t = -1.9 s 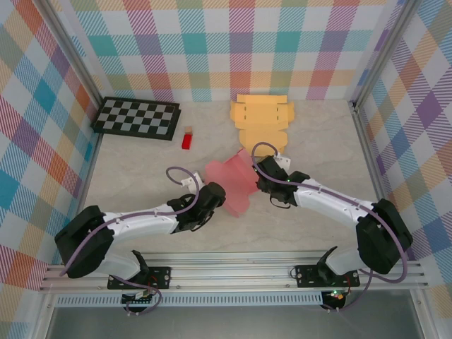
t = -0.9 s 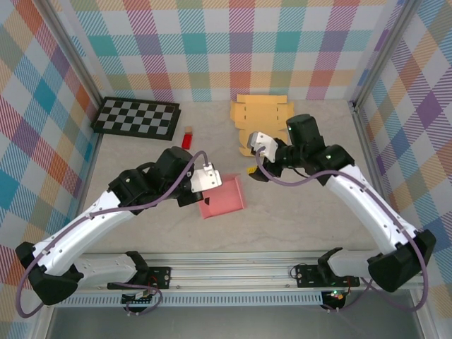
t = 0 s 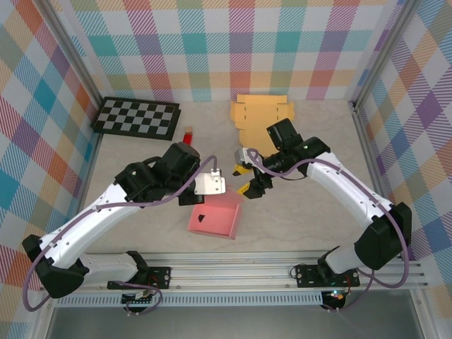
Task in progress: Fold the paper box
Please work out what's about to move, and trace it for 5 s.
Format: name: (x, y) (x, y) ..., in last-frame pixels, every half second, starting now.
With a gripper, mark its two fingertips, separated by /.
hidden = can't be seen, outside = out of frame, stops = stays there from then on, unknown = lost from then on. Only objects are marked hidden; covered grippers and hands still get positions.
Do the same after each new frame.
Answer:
pink paper box: (215, 211) (218, 209) (223, 201) (226, 203) (229, 201) (225, 193) (226, 189) (229, 195) (227, 202) (225, 207) (222, 211)
robot's left gripper: (209, 186)/(209, 186) (209, 188)/(209, 188) (212, 187)/(212, 187) (214, 181)/(216, 198) (220, 191)/(220, 192) (215, 181)/(216, 181) (214, 176)/(215, 176) (215, 185)/(216, 185) (215, 191)/(215, 191) (215, 196)/(215, 196) (216, 197)/(216, 197)
robot's right gripper: (237, 193)/(234, 176) (243, 194)/(242, 177) (240, 185)/(240, 182) (243, 187)/(243, 186) (249, 188)/(249, 188) (237, 172)/(237, 172) (228, 183)/(233, 168) (255, 178)/(257, 158) (239, 194)/(237, 176) (235, 199)/(233, 188) (234, 201)/(232, 195)

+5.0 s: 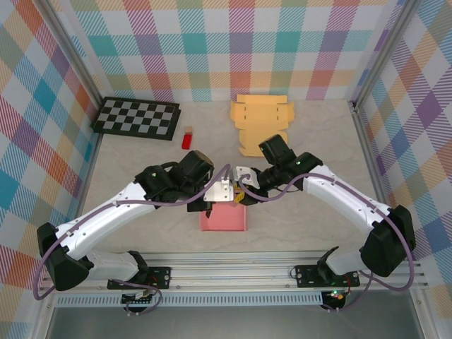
pink paper box: (222, 211) (224, 206) (226, 200) (225, 192) (227, 194) (239, 177) (238, 184) (237, 179) (236, 172) (237, 179) (231, 189)
robot's left gripper: (216, 197)/(216, 197) (210, 183)/(214, 197) (163, 144)/(185, 140) (195, 166)/(215, 156) (195, 166)/(215, 163) (194, 160)/(208, 175) (206, 152)/(215, 170) (221, 161)/(221, 162) (213, 145)/(223, 147) (203, 158)/(217, 161) (178, 144)/(199, 140)
robot's right gripper: (234, 201)/(232, 194) (233, 189)/(233, 189) (240, 188)/(240, 188) (238, 181)/(238, 181) (242, 181)/(242, 181) (262, 167)/(262, 166) (262, 175)/(262, 175) (262, 172)/(262, 172) (251, 166)/(252, 165) (251, 169)/(251, 169) (246, 179)/(246, 178)

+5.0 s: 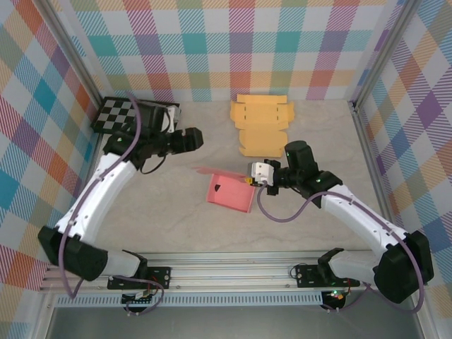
pink paper box: (231, 189) (230, 192) (230, 194) (225, 200) (224, 205) (225, 209) (224, 208) (218, 209) (225, 204) (225, 197) (226, 191)
robot's left gripper: (179, 144)/(200, 140) (202, 169)/(221, 161) (201, 183)/(221, 176) (202, 183)/(219, 173) (202, 201)/(216, 197) (199, 209)/(212, 205) (197, 209)/(209, 205) (191, 214)/(205, 208) (198, 212)/(212, 205) (202, 206)/(217, 199) (206, 189)/(223, 186)
robot's right gripper: (246, 179)/(246, 178) (245, 181)/(245, 180) (244, 182)/(244, 182) (237, 186)/(237, 186) (245, 201)/(244, 195) (255, 203)/(256, 188) (243, 190)/(257, 188) (238, 207)/(253, 207) (239, 201)/(253, 201) (239, 194)/(247, 194) (234, 182)/(243, 181)

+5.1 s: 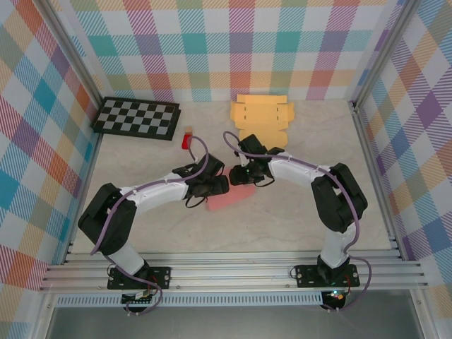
robot's left gripper: (206, 189)/(223, 186) (203, 189)/(220, 186) (204, 186)/(222, 183) (202, 179)/(226, 174) (198, 203)/(219, 190) (206, 203)/(221, 190) (199, 202)/(218, 186) (203, 198)/(220, 182) stops
robot's right gripper: (233, 181)/(243, 179) (240, 178)/(253, 176) (241, 190)/(253, 190) (240, 190)/(251, 190) (238, 190)/(250, 189) (239, 189)/(249, 190) (237, 190)/(248, 190) (237, 191)/(248, 191) (236, 191)/(248, 191) (239, 188)/(252, 189) (236, 192)/(248, 193)

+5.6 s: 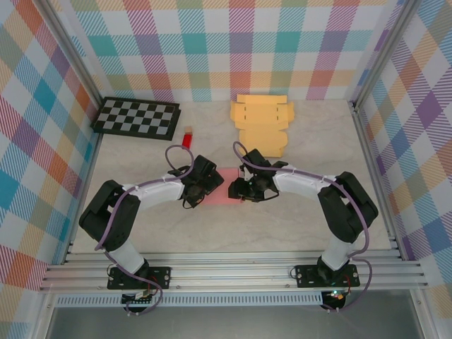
robot's right gripper: (230, 197)/(242, 199) (233, 198)/(242, 200) (234, 199)/(240, 200) (234, 199)/(240, 200) (233, 199)/(240, 199) (234, 200)/(241, 199) (236, 200)/(241, 200) (237, 199)/(242, 199) (244, 203)/(250, 203) (246, 202)/(252, 202) (240, 201)/(249, 201)

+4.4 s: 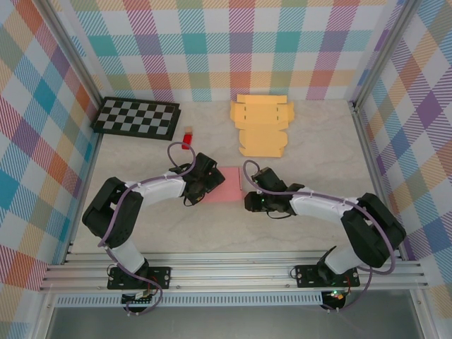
robot's right gripper: (247, 204)/(253, 204) (241, 200)/(249, 200) (236, 198)/(244, 198) (234, 197)/(241, 197) (233, 197)/(240, 197) (233, 197)/(240, 196) (235, 197)/(240, 196) (235, 196)/(241, 196) (237, 195)/(243, 194) (239, 190)/(244, 189) (241, 190)/(248, 191)

